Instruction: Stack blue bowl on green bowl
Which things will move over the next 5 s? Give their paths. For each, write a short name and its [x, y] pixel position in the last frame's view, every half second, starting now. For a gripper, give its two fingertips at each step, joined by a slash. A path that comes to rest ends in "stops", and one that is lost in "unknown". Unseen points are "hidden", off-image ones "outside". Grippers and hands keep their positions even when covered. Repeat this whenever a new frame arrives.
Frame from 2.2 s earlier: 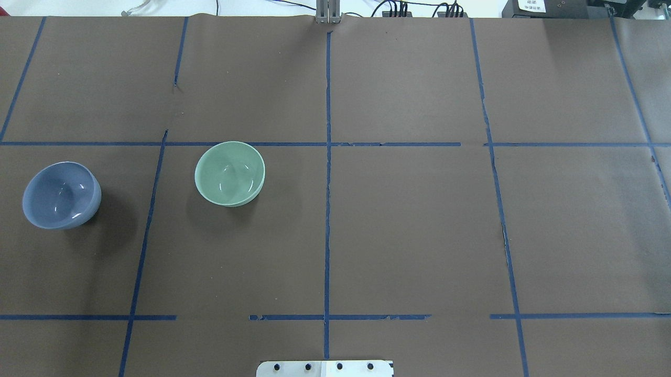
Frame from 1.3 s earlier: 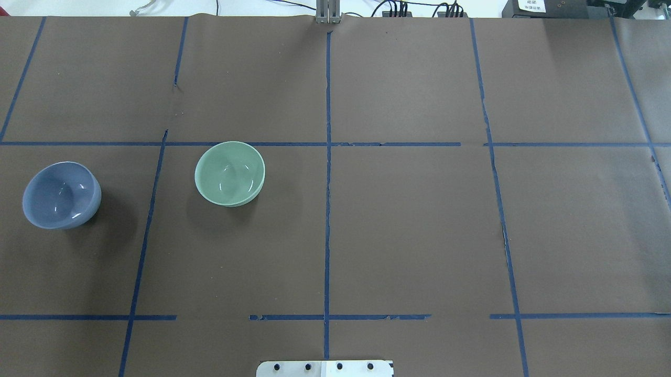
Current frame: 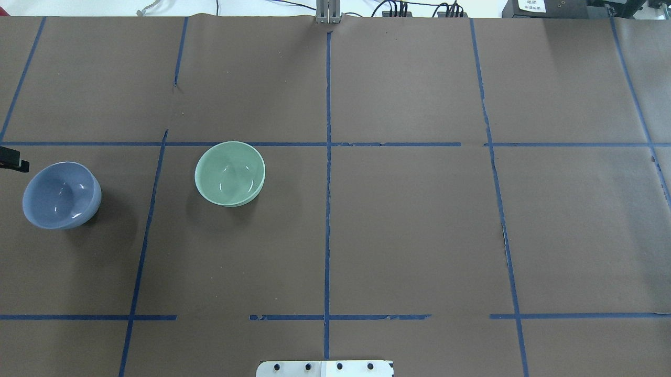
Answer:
blue bowl: [62, 196] [62, 196] [62, 196] [63, 197] [46, 176] [13, 134] [23, 99] [126, 124] [185, 148] [210, 161] [216, 166]
robot's left gripper: outside/[25, 167] [2, 187]/[41, 184] [15, 199]/[52, 198] [35, 201]/[45, 201] [18, 192]/[20, 192] outside outside [87, 133]/[89, 132] [160, 156]/[162, 156] [179, 170]/[181, 169] [186, 174]/[188, 174]

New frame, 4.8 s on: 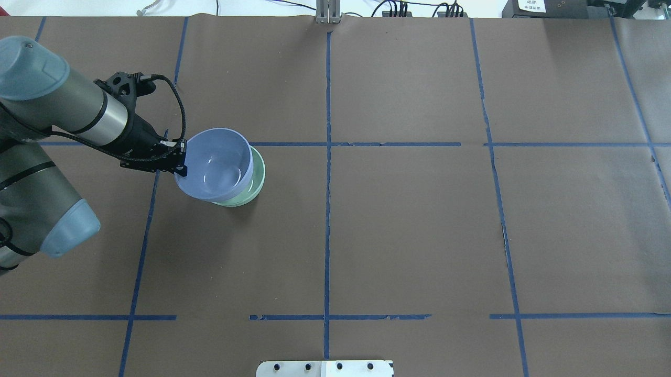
blue bowl: [214, 165] [218, 167] [222, 169] [225, 171] stops
robot's left gripper: [183, 173]/[185, 172] [190, 173]/[192, 172] [194, 171]/[196, 171] [181, 171]/[204, 169] [161, 153]/[198, 148] [84, 99]/[125, 102] outside/[6, 79] outside outside outside outside

